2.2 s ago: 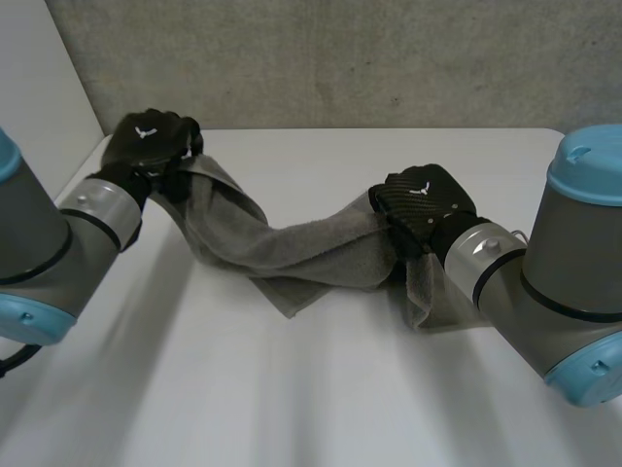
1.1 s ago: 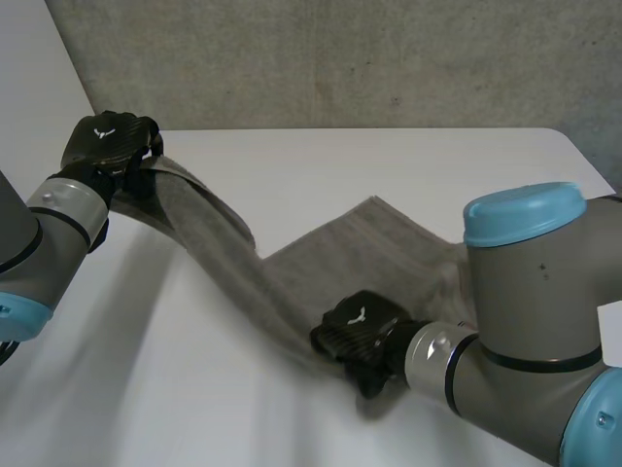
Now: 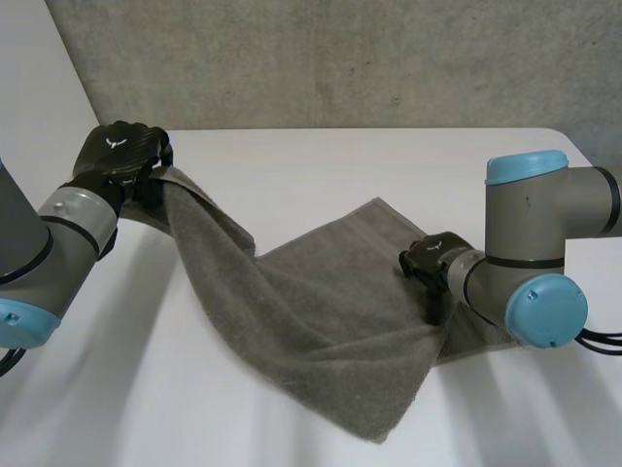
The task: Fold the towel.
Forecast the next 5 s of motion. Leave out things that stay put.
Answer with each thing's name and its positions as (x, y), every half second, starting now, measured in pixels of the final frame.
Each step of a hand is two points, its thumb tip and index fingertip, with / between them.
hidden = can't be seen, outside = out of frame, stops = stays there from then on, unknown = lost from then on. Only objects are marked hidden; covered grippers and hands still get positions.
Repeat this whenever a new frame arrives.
grey towel: (328, 304) (332, 314) (338, 331) stops
right robot hand: (434, 320)/(407, 273) (449, 330)/(417, 296) (440, 319)/(408, 277) (450, 271)/(431, 233) (456, 285)/(437, 247) (456, 287)/(437, 251) (462, 279)/(446, 245) (472, 262)/(460, 233) (465, 276)/(450, 243) (459, 288)/(442, 252) (459, 287)/(443, 257)

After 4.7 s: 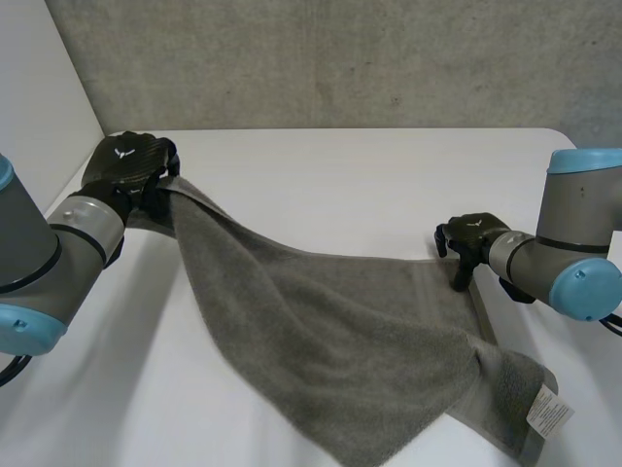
grey towel: (340, 332) (340, 332) (340, 332) (340, 332) (340, 332) (340, 332) (340, 332) (340, 332) (341, 332) (319, 177) (296, 21)
right robot hand: (459, 288)/(442, 255) (459, 287)/(444, 258) (458, 286)/(442, 255) (456, 286)/(436, 248) (454, 286)/(431, 241) (455, 291)/(435, 256) (455, 293)/(438, 262) (457, 285)/(439, 264) (460, 278)/(444, 266) outside outside

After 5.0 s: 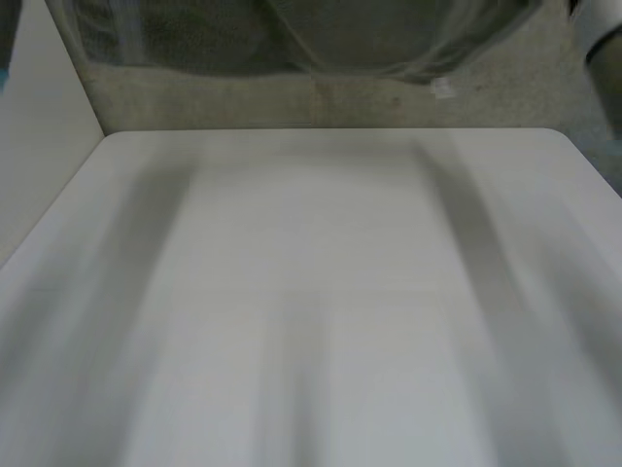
grey towel: (296, 21) (310, 213) (323, 225) (320, 225) (317, 226) (315, 228) (317, 226) (323, 242) (329, 258) (324, 257) (315, 252)
left robot hand: outside (167, 271)/(185, 236) (157, 265)/(177, 228) (153, 260)/(172, 223) (148, 256)/(167, 219) (144, 254)/(163, 218) (142, 253)/(160, 217) (150, 249)/(171, 213) (159, 245)/(182, 210) (160, 234)/(180, 183) (159, 222)/(174, 151)
right robot hand: outside (464, 278)/(440, 254) (476, 288)/(441, 218) (437, 305)/(415, 248) (416, 314)/(402, 269) (421, 312)/(409, 278) (442, 293)/(429, 270) (461, 264)/(441, 239) (479, 234)/(454, 207) (480, 232)/(454, 188) (477, 237)/(450, 172)

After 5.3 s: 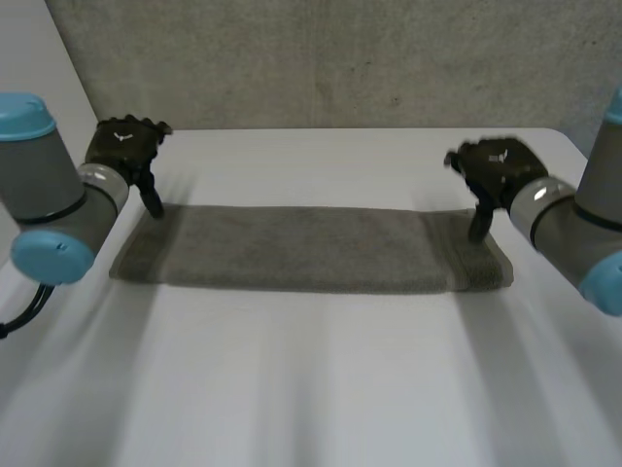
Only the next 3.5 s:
grey towel: (310, 249) (347, 251) (354, 253) (315, 256) (312, 256) (313, 256) (325, 260) (352, 270)
left robot hand: (158, 215)/(170, 131) (172, 230)/(180, 137) (179, 239)/(186, 142) (178, 241)/(185, 143) (182, 245)/(190, 147) (185, 251)/(194, 154) (187, 247)/(196, 150) (189, 224)/(196, 122)
right robot hand: (475, 239)/(447, 162) (534, 242)/(516, 195) (483, 247)/(469, 218) (266, 254)/(247, 229) (398, 271)/(369, 220) (411, 304)/(395, 262) (410, 280)/(396, 251) (414, 228)/(390, 192)

